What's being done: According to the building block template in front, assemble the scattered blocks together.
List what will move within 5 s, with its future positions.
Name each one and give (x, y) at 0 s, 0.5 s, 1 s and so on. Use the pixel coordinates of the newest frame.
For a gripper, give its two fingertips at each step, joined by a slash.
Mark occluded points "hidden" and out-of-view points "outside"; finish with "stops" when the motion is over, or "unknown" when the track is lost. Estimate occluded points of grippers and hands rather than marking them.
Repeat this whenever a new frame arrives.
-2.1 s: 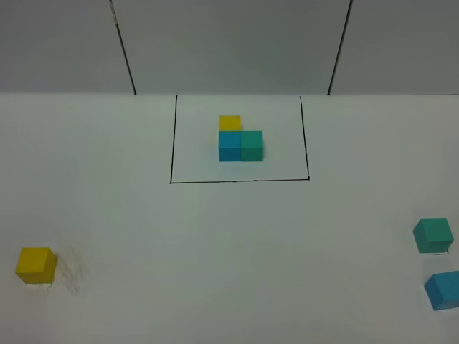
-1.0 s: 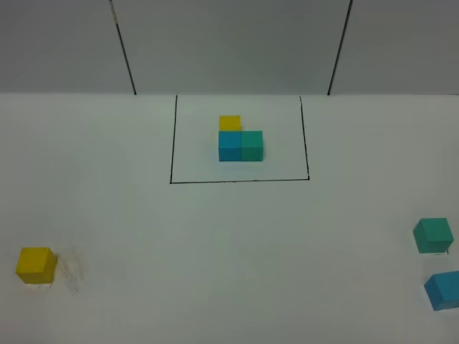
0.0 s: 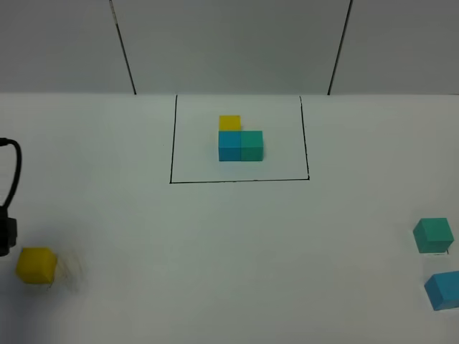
yellow cube: (37, 265) (37, 265) (37, 265) (37, 265) (37, 265) (55, 245) (125, 199) (200, 183) (227, 207) (235, 209) (235, 211)
left gripper: (4, 252)/(0, 259) (36, 254)/(0, 261) (46, 249)/(0, 256) (52, 256)/(1, 263) (59, 266)/(7, 271) (64, 250)/(44, 245) (123, 209)/(129, 191) (200, 194)/(202, 173) (226, 219)/(229, 198) (233, 221)/(236, 199) (233, 223)/(237, 200)

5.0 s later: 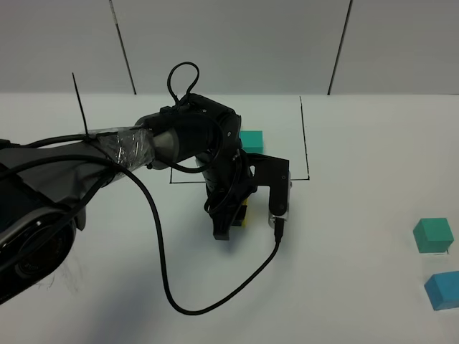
left gripper: (233, 222)/(237, 201) (237, 232)/(241, 193) (240, 210)/(242, 171) outside outside outside outside outside outside outside outside

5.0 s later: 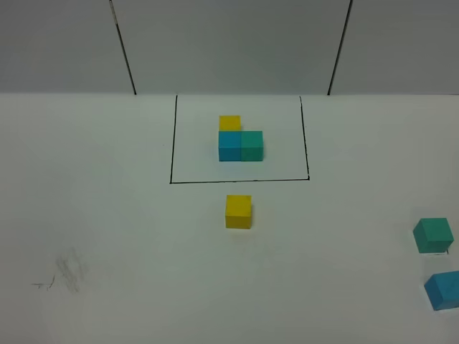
blue cube: (445, 290) (445, 290) (445, 290) (445, 290) (445, 290) (445, 290) (445, 290) (446, 291) (401, 274) (315, 264) (257, 260)
right gripper: outside outside outside outside (448, 271)/(458, 268) (431, 286)/(458, 283) (424, 293)/(458, 290) (433, 292)/(458, 290) (387, 273)/(418, 275) (298, 260)/(333, 264) (240, 259)/(274, 259)

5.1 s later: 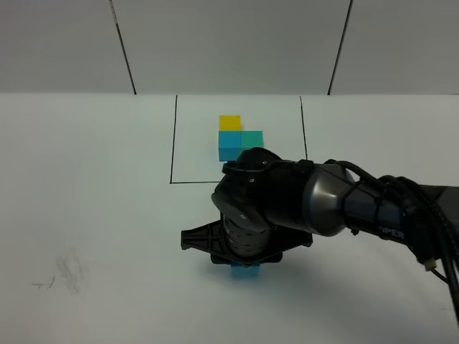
blue cube: (245, 259) (235, 244) (236, 246) (236, 243) (235, 237) (239, 232) (244, 231) stops
right gripper: (229, 259)/(262, 258) (219, 244)/(252, 240) (220, 246)/(253, 243) (220, 244)/(252, 241) (219, 238)/(251, 236) (223, 233)/(255, 231) (228, 231)/(260, 229) (229, 231)/(260, 229) (219, 230)/(276, 221) (236, 188)/(305, 177) (298, 153)/(379, 148)

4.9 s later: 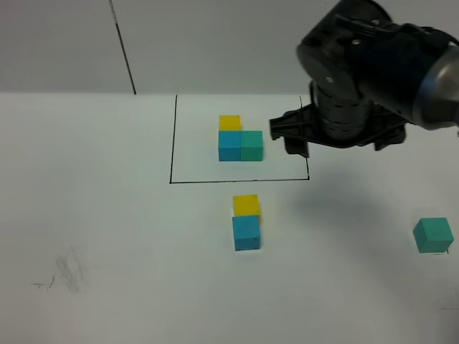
green cube: (433, 235) (433, 235) (433, 235) (433, 235) (433, 235) (433, 235) (433, 235) (433, 235) (429, 227) (385, 211) (314, 214)
right gripper: (298, 153)/(379, 148) outside outside outside outside outside (420, 232)/(458, 226) (420, 238)/(454, 231) (418, 235)/(446, 225) (384, 224)/(392, 202) (318, 227)/(315, 203)

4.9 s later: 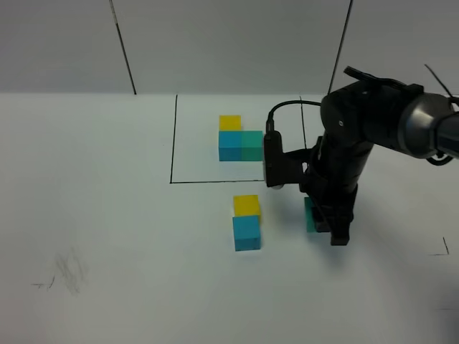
green cube: (319, 214) (289, 212) (282, 216) (276, 221) (273, 228) stops
right gripper: (323, 227)/(321, 204) (292, 225)/(289, 201) (286, 229)/(283, 206) (280, 233)/(277, 210) (277, 239)/(273, 216) (275, 241)/(272, 218) (275, 240)/(273, 213) (284, 229)/(283, 198) (293, 218)/(293, 183) (408, 193)/(438, 161) outside

